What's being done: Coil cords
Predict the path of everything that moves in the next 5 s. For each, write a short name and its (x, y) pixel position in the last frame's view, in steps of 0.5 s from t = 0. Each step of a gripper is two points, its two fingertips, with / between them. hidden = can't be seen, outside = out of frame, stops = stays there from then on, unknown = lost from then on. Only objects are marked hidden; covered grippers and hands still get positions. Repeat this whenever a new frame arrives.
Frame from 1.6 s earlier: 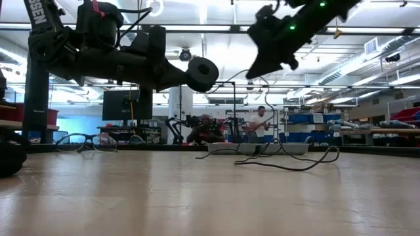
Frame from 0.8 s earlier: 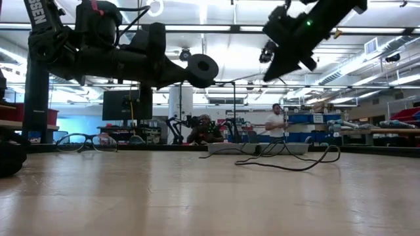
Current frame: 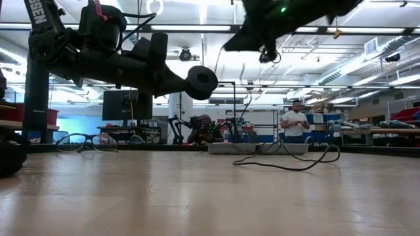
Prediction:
black spool: (201, 83) (201, 80) (200, 77) (191, 78) (178, 79) (175, 79) (175, 80) (175, 83) stops
black cord: (268, 130) (268, 138) (267, 147) (271, 149) (277, 149) stops
robot's left gripper: (191, 86)/(191, 86) (190, 88)/(190, 88) (190, 80)/(191, 80) (176, 81)/(176, 81) (166, 83)/(166, 83) (166, 83)/(166, 83) (166, 84)/(166, 84) (166, 91)/(166, 91) stops
robot's right gripper: (224, 49)/(224, 49) (184, 65)/(184, 65) (201, 112)/(202, 113) (262, 156)/(263, 156) (331, 108)/(331, 108) (263, 87)/(264, 89) (229, 133)/(230, 132) (220, 142)/(221, 141) (224, 148)/(224, 147) stops

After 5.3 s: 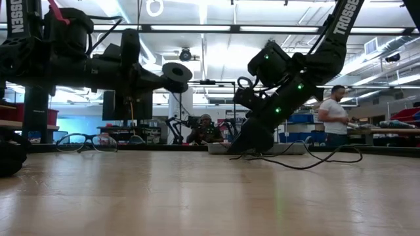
black spool: (177, 78) (177, 79) (175, 100) (183, 98) (189, 85) (191, 92) (192, 100) (194, 99) (193, 90) (188, 83) (181, 80)
black cord: (278, 151) (278, 151) (282, 144) (275, 141) (272, 142) (264, 140) (256, 138) (251, 145) (251, 149) (255, 150) (260, 151)
robot's left gripper: (167, 83)/(167, 83) (167, 83)/(167, 83) (165, 103)/(165, 103) (180, 100)/(180, 100) (179, 88)/(179, 88) (181, 92)/(181, 92) (182, 102)/(182, 102) (185, 101)/(185, 101) (186, 94)/(186, 94) (169, 85)/(169, 85) (161, 81)/(161, 81)
robot's right gripper: (228, 152)/(229, 149) (233, 154)/(233, 154) (246, 110)/(246, 110) (233, 90)/(233, 90) (252, 114)/(252, 114) (239, 99)/(239, 99) (210, 71)/(210, 71) (180, 91)/(180, 91) (199, 124)/(199, 124) (251, 162)/(252, 162) (362, 107)/(362, 107)

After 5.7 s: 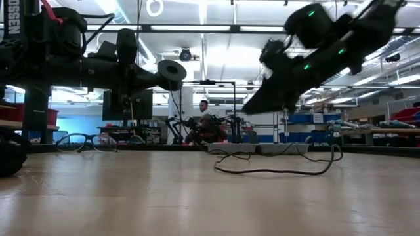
black spool: (171, 75) (171, 76) (171, 76) (173, 73) (176, 70) (177, 69) (185, 85) (194, 95) (194, 85) (192, 81) (187, 78)
black cord: (266, 153) (266, 153) (266, 153) (266, 153) (267, 153) (268, 152) (274, 147) (269, 149) (264, 151) stops
robot's left gripper: (162, 80)/(162, 80) (163, 80)/(163, 80) (163, 81)/(163, 81) (164, 79)/(164, 79) (167, 75)/(167, 75) (169, 74)/(169, 74) (175, 88)/(175, 88) (183, 97)/(183, 97) (185, 90)/(185, 90) (187, 83)/(187, 83) (166, 85)/(166, 85)
robot's right gripper: (243, 110)/(245, 113) (217, 149)/(222, 149) (204, 134)/(208, 136) (184, 109)/(188, 112) (181, 109)/(185, 111) (196, 120)/(197, 120) (209, 79)/(209, 79) (193, 77)/(193, 77) (173, 88)/(175, 89) (195, 113)/(197, 113) (227, 122)/(227, 123)

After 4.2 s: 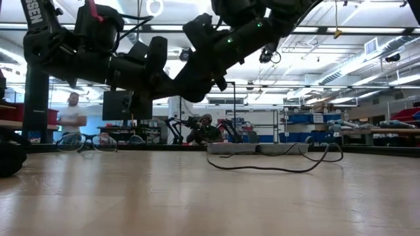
black spool: (194, 86) (191, 78) (185, 77) (179, 77) (173, 76) (181, 85) (189, 94) (200, 95) (212, 78) (214, 63) (205, 65)
black cord: (265, 151) (264, 153) (261, 153) (259, 152) (256, 152) (258, 150) (260, 149) (260, 147) (256, 145) (253, 144) (249, 144)
robot's left gripper: (185, 90)/(185, 90) (182, 84)/(182, 84) (163, 86)/(163, 86) (164, 84)/(164, 84) (164, 82)/(164, 82) (165, 89)/(165, 89) (174, 96)/(174, 96) (190, 101)/(190, 101) (203, 85)/(203, 85) (209, 63)/(209, 63) (194, 73)/(194, 73)
robot's right gripper: (172, 84)/(174, 86) (209, 124)/(210, 124) (224, 116)/(224, 116) (187, 127)/(192, 135) (189, 130)/(192, 136) (198, 135)/(198, 135) (219, 102)/(219, 102) (201, 70)/(201, 70) (197, 62)/(199, 64) (223, 105)/(225, 108) (246, 126)/(247, 127)

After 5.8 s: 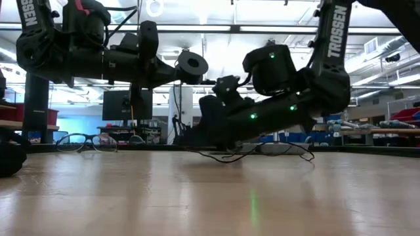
black spool: (192, 68) (193, 70) (194, 80) (192, 96) (192, 99) (191, 100) stops
black cord: (243, 145) (262, 141) (282, 130) (276, 122) (273, 120) (273, 121) (273, 121) (272, 121) (268, 119) (259, 115) (249, 118)
robot's left gripper: (183, 75)/(183, 75) (183, 78)/(183, 78) (185, 84)/(185, 84) (181, 103)/(181, 103) (181, 103)/(181, 103) (181, 104)/(181, 104) stops
robot's right gripper: (177, 142)/(185, 145) (217, 148)/(217, 148) (250, 110)/(250, 110) (233, 84)/(233, 84) (230, 80)/(230, 80) (230, 81)/(230, 81) (227, 77)/(227, 77) (227, 77)/(227, 77) (227, 77)/(227, 77) (223, 67)/(223, 68) (219, 60)/(220, 61)

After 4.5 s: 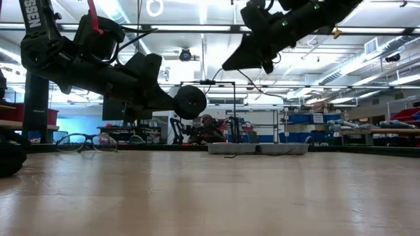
black cord: (259, 115) (249, 118) (249, 118) (249, 118) (249, 118) (249, 118) (247, 122) (240, 133) (233, 144) stops
robot's right gripper: (223, 67)/(223, 68) (219, 60)/(220, 61) (219, 60)/(220, 61) (219, 60)/(220, 61) (219, 61)/(220, 61) (219, 61)/(220, 61) (219, 61)/(220, 61) (217, 55)/(218, 56) (218, 56)/(218, 57) (246, 102)/(246, 102) (247, 118)/(248, 119)

